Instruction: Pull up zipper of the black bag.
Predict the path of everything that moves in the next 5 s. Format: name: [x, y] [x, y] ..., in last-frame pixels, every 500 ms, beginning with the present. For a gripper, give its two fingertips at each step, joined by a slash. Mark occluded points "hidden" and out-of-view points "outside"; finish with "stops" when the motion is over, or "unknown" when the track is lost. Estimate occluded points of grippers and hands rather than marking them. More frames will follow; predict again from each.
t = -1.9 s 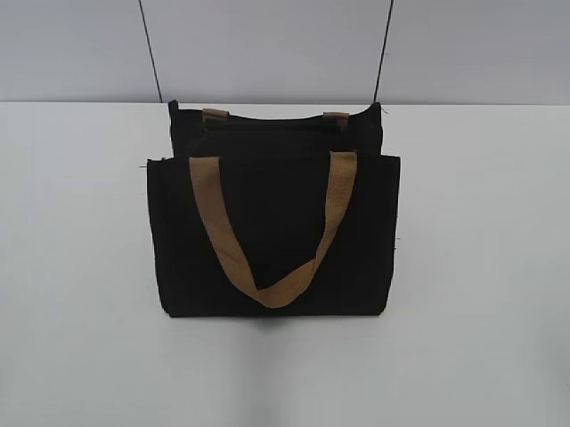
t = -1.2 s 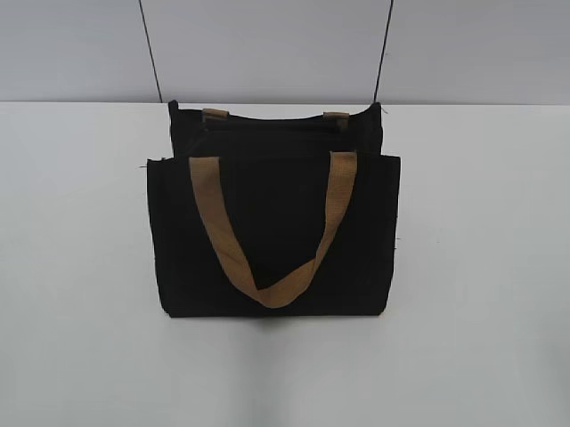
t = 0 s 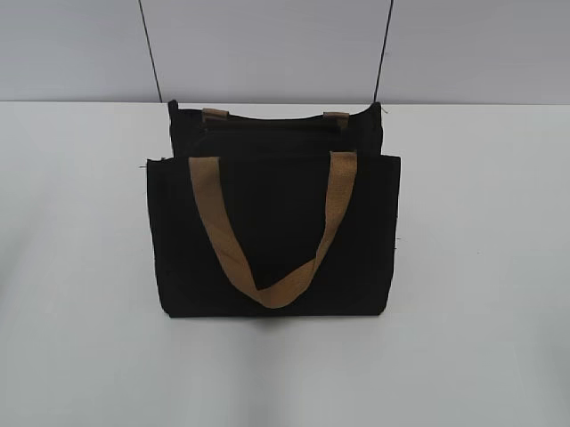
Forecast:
metal zipper pull with ring: hidden hidden hidden hidden hidden [144, 128] [167, 134] stops
robot's left gripper: outside [52, 158]/[79, 170] [150, 203]/[160, 224] [199, 211]/[206, 230] [196, 200]/[197, 201] [153, 132]/[154, 134] [142, 126]/[143, 128] [137, 115]/[139, 117] [140, 113]/[141, 114] [147, 98]/[149, 99] [137, 89]/[138, 91]
robot's right gripper: outside outside outside outside outside outside outside outside [376, 145]/[428, 131] [157, 109]/[203, 105] [128, 128]/[163, 128]

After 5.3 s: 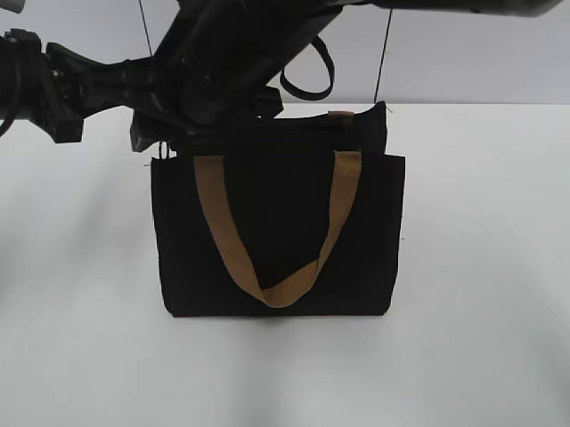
black tote bag with tan handles: [277, 213] [275, 211] [276, 212] [277, 213] [278, 214] [277, 213] [276, 206] [279, 200] [279, 202] [273, 212] [273, 212]
metal zipper pull with ring: [164, 138] [164, 136] [168, 133] [171, 130] [190, 130] [261, 139] [319, 124] [353, 109] [353, 114] [342, 136] [342, 136]
robot's left gripper: [141, 86]/[142, 87] [148, 78]/[149, 79] [148, 76]/[149, 78] [143, 124]/[144, 125] [135, 143]/[136, 143] [109, 136]/[111, 136] [105, 135]/[106, 135] [104, 135]/[105, 135] [97, 133]/[99, 133] [43, 128]/[86, 123] [47, 117]/[95, 122]
robot's right gripper: [138, 138]/[171, 138] [145, 139]/[176, 142] [174, 145]/[178, 145] [183, 121]/[184, 121] [205, 131]/[205, 131] [273, 143]/[273, 143] [353, 111]/[353, 111] [373, 105]/[373, 105] [381, 105]/[393, 98] [389, 92]/[439, 64] [472, 70]/[526, 36]

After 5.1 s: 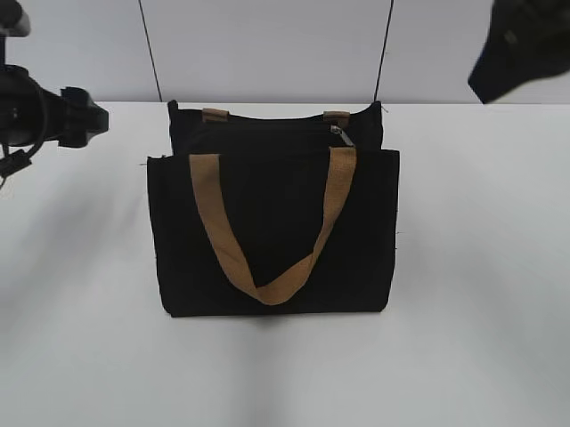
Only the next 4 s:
robot's left gripper: [61, 118]/[109, 124] [25, 148]/[76, 167] [16, 181]/[75, 206] outside outside stops
robot's right gripper: [488, 99]/[542, 63] [555, 234]/outside outside outside stops

